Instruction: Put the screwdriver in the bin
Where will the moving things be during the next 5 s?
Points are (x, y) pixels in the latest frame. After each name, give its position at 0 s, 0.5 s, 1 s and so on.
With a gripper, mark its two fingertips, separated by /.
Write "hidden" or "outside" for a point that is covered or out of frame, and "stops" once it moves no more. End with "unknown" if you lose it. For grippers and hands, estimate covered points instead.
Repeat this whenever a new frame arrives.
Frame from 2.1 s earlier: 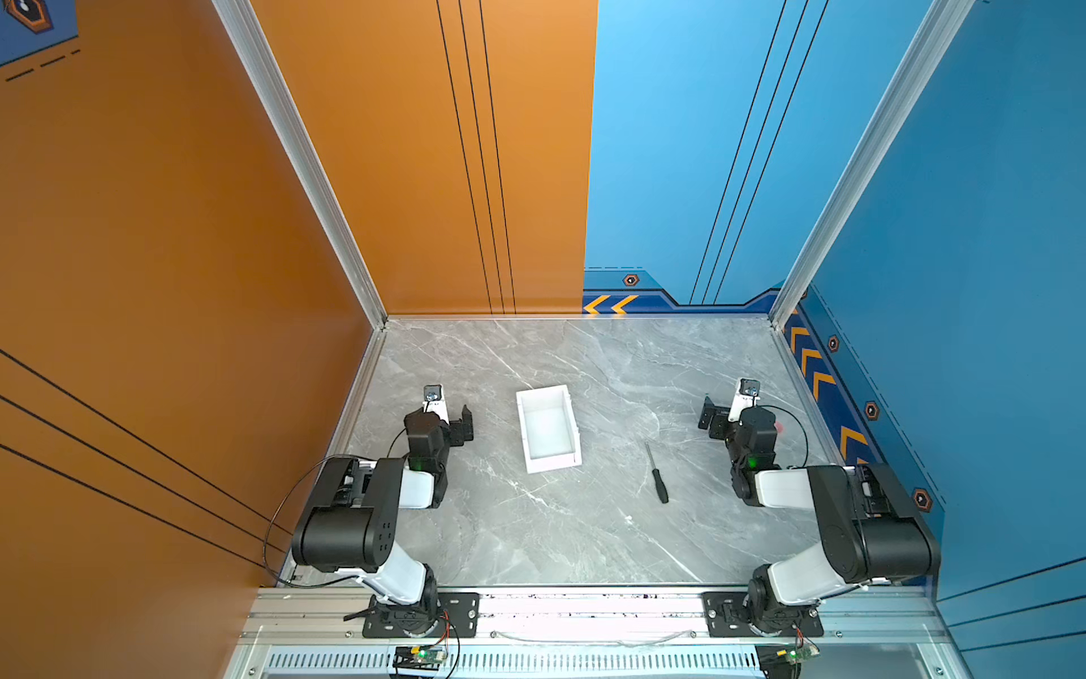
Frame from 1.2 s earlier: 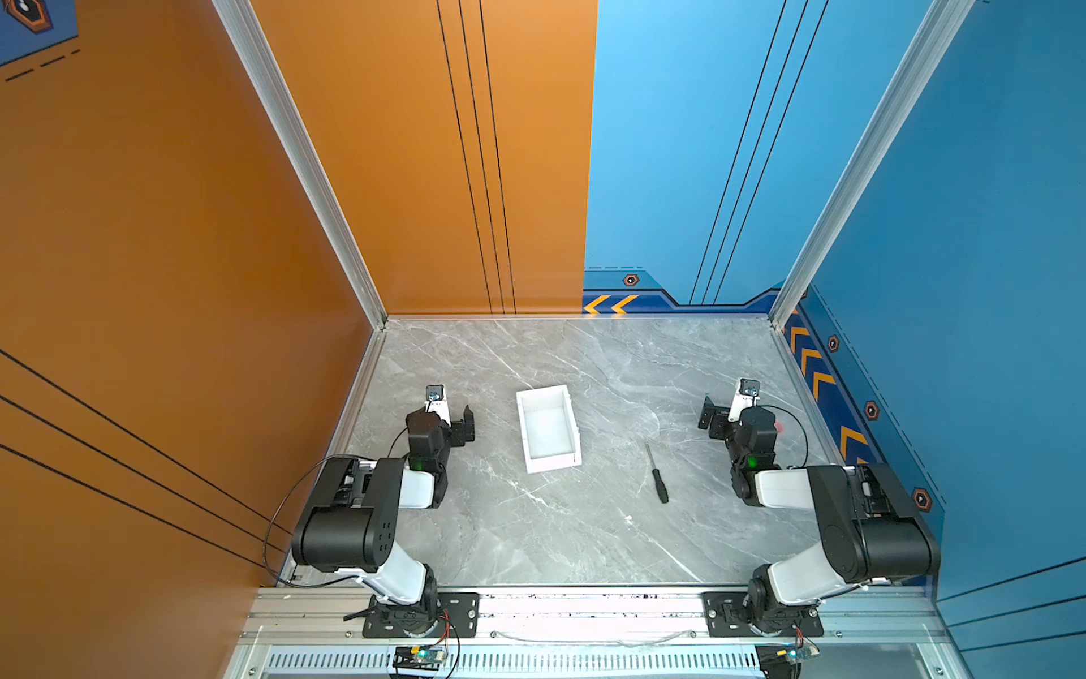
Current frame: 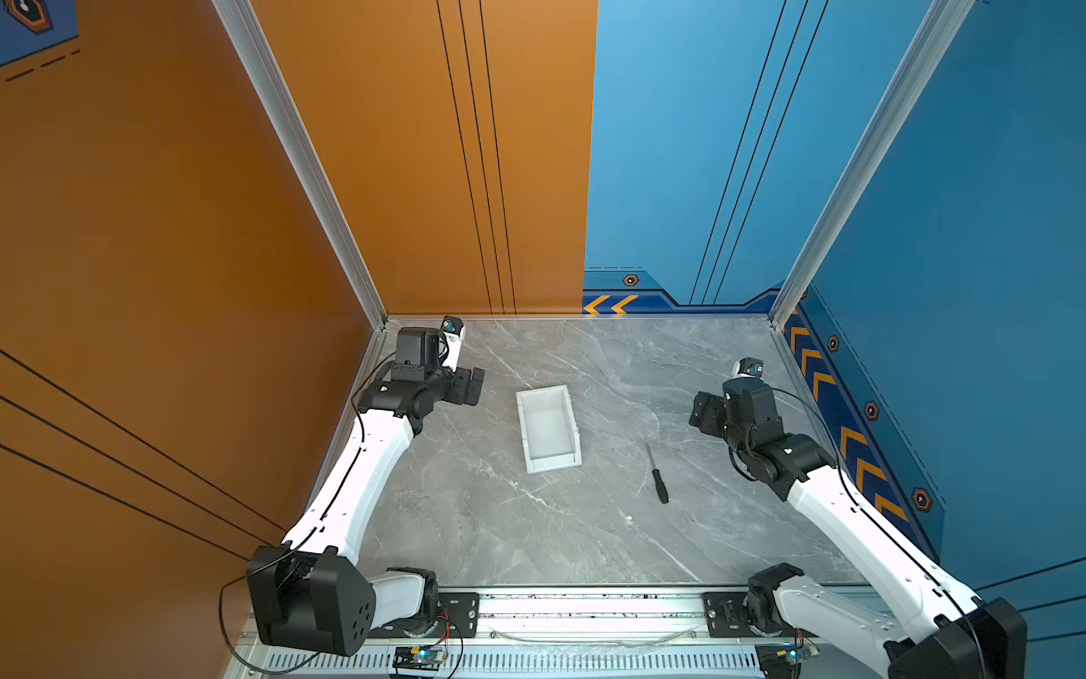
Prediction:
left gripper: (446, 368)/(484, 372) (485, 435)/(504, 413) (485, 450)/(507, 424) (485, 450)/(507, 424) (485, 450)/(507, 424) (485, 450)/(507, 424) (482, 449)/(502, 423) (476, 446)/(493, 419) (473, 444)/(490, 417) stops
right gripper: (696, 396)/(731, 401) (662, 472)/(669, 447) (654, 486)/(671, 474) (650, 494)/(671, 488) (651, 492)/(667, 489) (652, 487)/(662, 484) (631, 471)/(642, 468) (584, 454)/(594, 450) (549, 449)/(559, 444) (546, 444)/(556, 439) (541, 441)/(551, 436)

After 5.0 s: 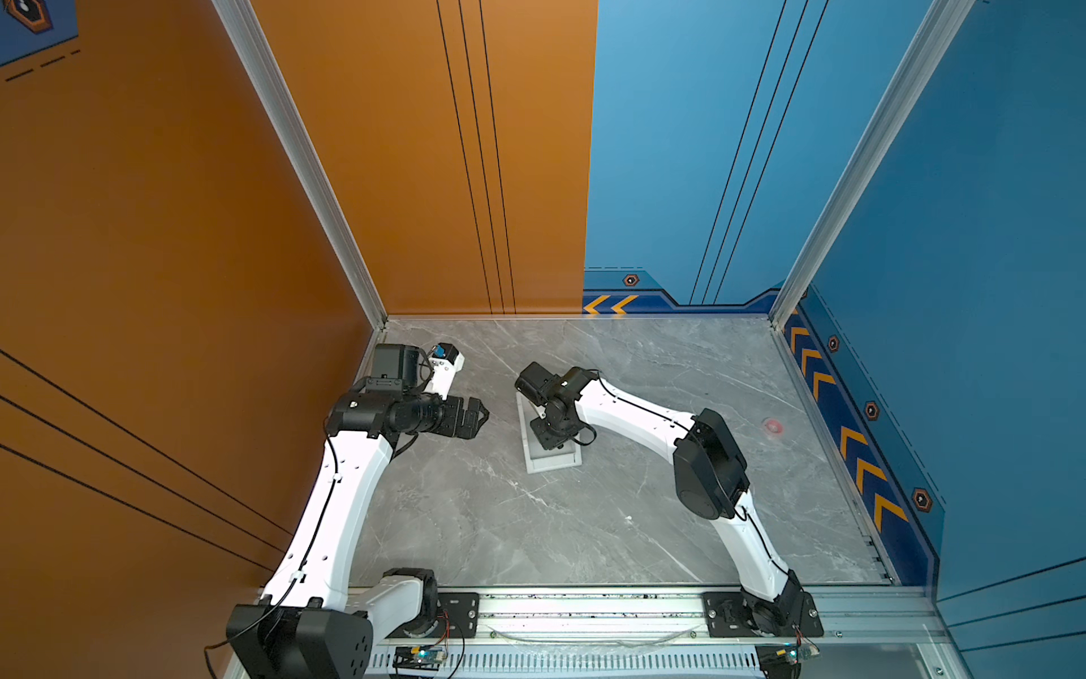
left gripper: (473, 438)/(489, 411) (475, 438)/(490, 411) (475, 438)/(490, 411) (475, 438)/(490, 411) (474, 438)/(489, 411) (472, 436)/(485, 409) (463, 421)/(468, 394) (424, 404)/(456, 396) (407, 419)/(453, 412) (419, 414)/(465, 410) (418, 410)/(464, 407)
right gripper: (541, 441)/(551, 436) (541, 445)/(551, 439) (541, 448)/(551, 441) (539, 448)/(560, 437) (547, 433)/(560, 414) (565, 412)/(566, 385) (631, 407)/(635, 379) (681, 389)/(711, 396) (708, 394)/(747, 402) (715, 401)/(756, 409) (710, 407)/(752, 414)

